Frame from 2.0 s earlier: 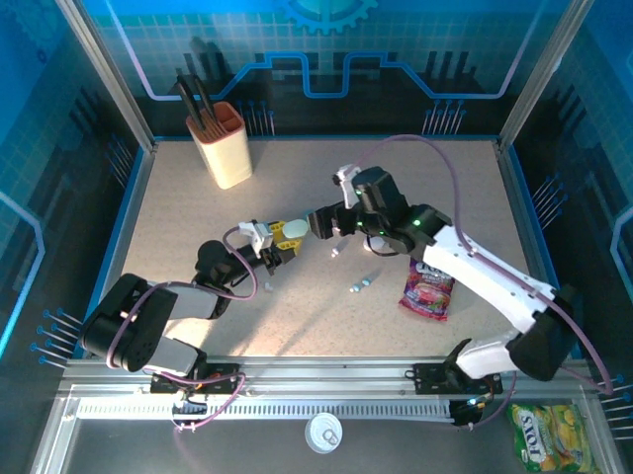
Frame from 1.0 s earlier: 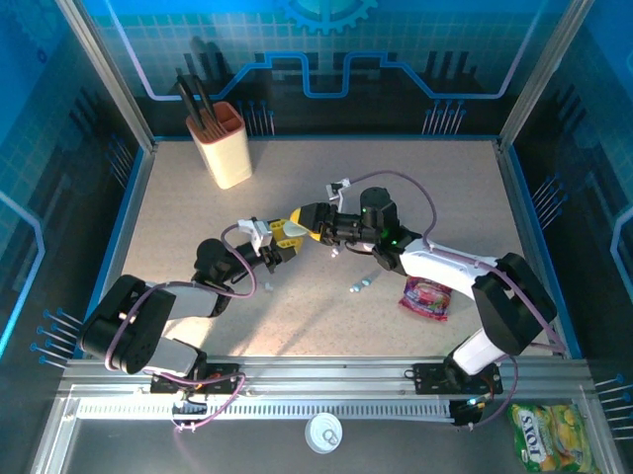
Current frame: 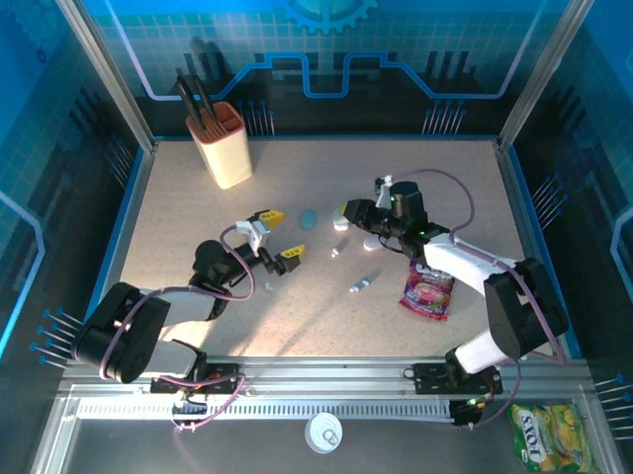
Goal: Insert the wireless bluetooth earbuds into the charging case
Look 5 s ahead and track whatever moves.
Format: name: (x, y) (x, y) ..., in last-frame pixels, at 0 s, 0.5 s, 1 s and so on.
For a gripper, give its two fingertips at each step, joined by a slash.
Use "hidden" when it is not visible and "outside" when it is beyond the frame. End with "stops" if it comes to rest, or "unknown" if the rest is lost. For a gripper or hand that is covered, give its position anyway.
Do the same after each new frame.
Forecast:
pale green earbud case: (342, 214) (367, 213) (372, 219) (372, 219) (372, 219) (372, 219) hidden hidden hidden hidden hidden
blue earbud charging case: (308, 219) (308, 219) (308, 219) hidden hidden hidden hidden (340, 237) stops
robot's left gripper: (285, 216)/(304, 244) (285, 218)/(306, 239) (290, 212)/(313, 224) (298, 212)/(318, 219) (299, 219)/(318, 224) (303, 222)/(315, 225) (312, 225)/(322, 229) (333, 235)/(338, 247) (342, 235)/(345, 249) stops
robot's right gripper: (344, 209)/(349, 212) (367, 207)/(373, 210) (370, 207)/(387, 215) (380, 202)/(405, 208) (384, 205)/(410, 210) (384, 207)/(410, 211) (376, 221)/(399, 224) (360, 227)/(374, 233) (347, 237)/(354, 242) stops

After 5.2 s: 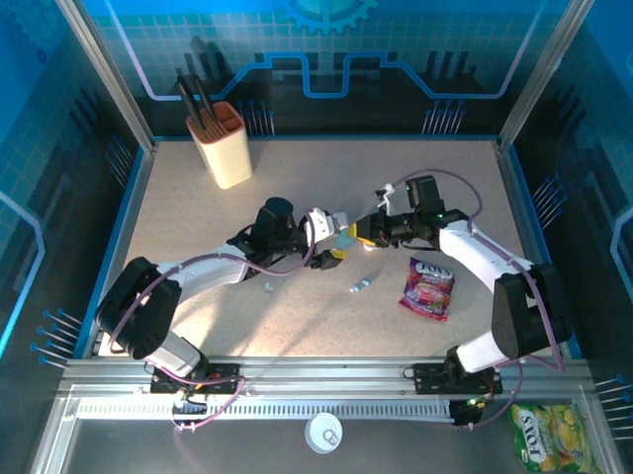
blue earbud charging case: (344, 239) (347, 221) (348, 207) (347, 206) (348, 208) (348, 210) (349, 211) (342, 225) (334, 238) stops
robot's left gripper: (340, 228)/(347, 253) (331, 210)/(347, 241) (340, 203)/(350, 228) (348, 204)/(354, 224) (349, 205)/(354, 220) (350, 206)/(354, 221) (351, 209)/(354, 221) (340, 225)/(342, 236) (336, 236)/(338, 248) (334, 238)/(336, 250) (332, 239)/(334, 251)
robot's right gripper: (351, 234)/(353, 236) (356, 220)/(357, 223) (359, 205)/(358, 209) (359, 205)/(357, 208) (358, 206)/(357, 210) (358, 208)/(357, 211) (362, 202)/(359, 218) (351, 217)/(368, 207) (334, 257)/(350, 218) (337, 250)/(354, 212) (339, 241)/(360, 204)

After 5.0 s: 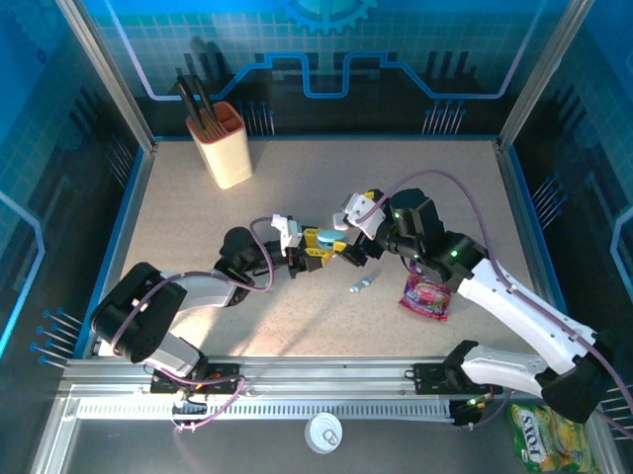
blue earbud charging case: (330, 238) (329, 239) (327, 238) (327, 239) (327, 239) (326, 238) (326, 237) (322, 233) (318, 230) (305, 225) (284, 216)
robot's left gripper: (332, 239)/(334, 251) (330, 238)/(332, 249) (328, 236)/(330, 247) (329, 238)/(331, 250) (329, 239)/(330, 250) (328, 242)/(330, 253) (329, 242)/(330, 254) (323, 235)/(325, 247) (321, 234)/(323, 246) (300, 230)/(304, 240) (279, 217)/(284, 226)
robot's right gripper: (339, 241)/(360, 204) (351, 213)/(383, 184) (377, 237)/(411, 216) (334, 256)/(356, 222) (335, 241)/(360, 208) (336, 229)/(363, 199) (335, 233)/(359, 201) (376, 231)/(404, 221) (360, 279)/(377, 280) (361, 276)/(375, 270) (367, 283)/(375, 274)

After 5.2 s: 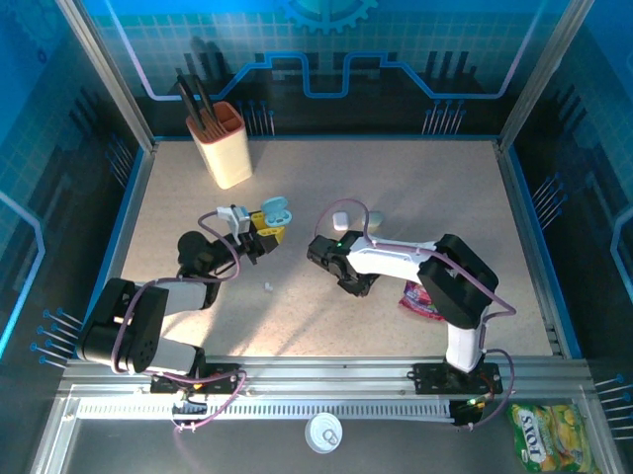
blue earbud charging case: (276, 212) (276, 212) (276, 212) (276, 212) (276, 213) (276, 213) (277, 214) (278, 214) (280, 215) (291, 222) (305, 231)
robot's left gripper: (278, 217)/(283, 226) (278, 217)/(283, 226) (278, 217)/(283, 226) (278, 217)/(283, 226) (278, 217)/(283, 227) (278, 218)/(283, 227) (278, 218)/(283, 227) (278, 218)/(283, 227) (280, 219)/(284, 228) (293, 228)/(297, 237) (306, 235)/(309, 245)
robot's right gripper: (367, 284)/(374, 275) (365, 282)/(371, 273) (362, 283)/(369, 273) (362, 284)/(369, 274) (360, 284)/(369, 274) (366, 285)/(373, 276) (369, 285)/(376, 277) (369, 284)/(374, 279) (368, 276)/(374, 272) (363, 274)/(369, 273) (340, 257)/(346, 255)

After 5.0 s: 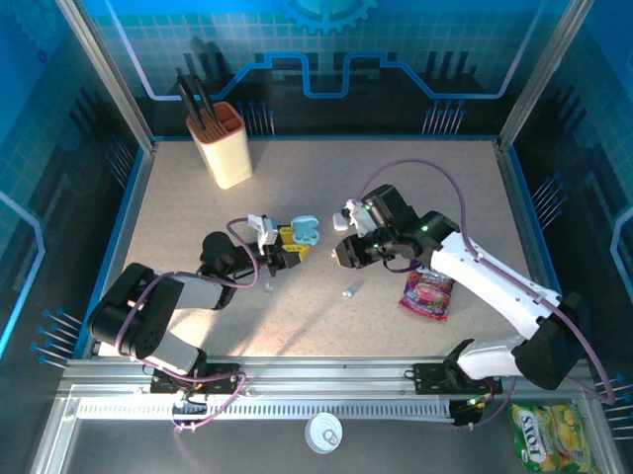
blue earbud charging case: (305, 231) (308, 235) (308, 236) (308, 237) (303, 232) (298, 227) (296, 227) (296, 228) (286, 220) (274, 211) (268, 207)
blue earbud: hidden hidden hidden hidden hidden (304, 232) (303, 232) (302, 232) (292, 224) (281, 214) (275, 210)
robot's left gripper: (307, 235)/(310, 245) (309, 238)/(312, 249) (310, 240)/(312, 251) (310, 241)/(312, 252) (304, 234)/(307, 245) (299, 230)/(302, 241) (298, 231)/(301, 242) (298, 231)/(301, 242) (290, 226)/(294, 236) (273, 213)/(279, 222) (270, 212)/(276, 221)
robot's right gripper: (339, 257)/(345, 254) (319, 240)/(324, 237) (315, 244)/(320, 241) (312, 244)/(320, 239) (327, 254)/(344, 243) (340, 291)/(358, 292) (328, 298)/(346, 299) (331, 286)/(350, 287) (331, 278)/(351, 275) (333, 285)/(347, 278) (339, 286)/(349, 278)

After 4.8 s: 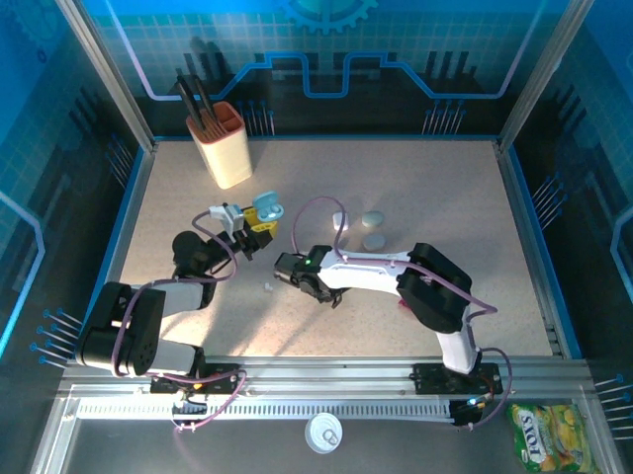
blue earbud charging case: (268, 207) (268, 207) (268, 207) (270, 208) (281, 213) (300, 218) (307, 221) (308, 221) (309, 221) (312, 223) (313, 226)
blue earbud: (275, 210) (275, 210) (275, 210) (277, 211) (289, 216) (305, 220) hidden hidden hidden (319, 227) hidden
robot's left gripper: (270, 211)/(276, 220) (270, 212)/(276, 221) (270, 212)/(276, 221) (270, 212)/(276, 221) (282, 218)/(287, 227) (304, 223)/(309, 233) (310, 225)/(314, 235) stops
robot's right gripper: (336, 286)/(347, 279) (340, 286)/(349, 280) (343, 288)/(349, 282) (344, 286)/(347, 282) (335, 253)/(341, 251) (313, 229)/(318, 227) (300, 226)/(305, 225) (300, 226)/(306, 225) (297, 224)/(312, 219) (304, 202)/(313, 199) (310, 212)/(320, 208)

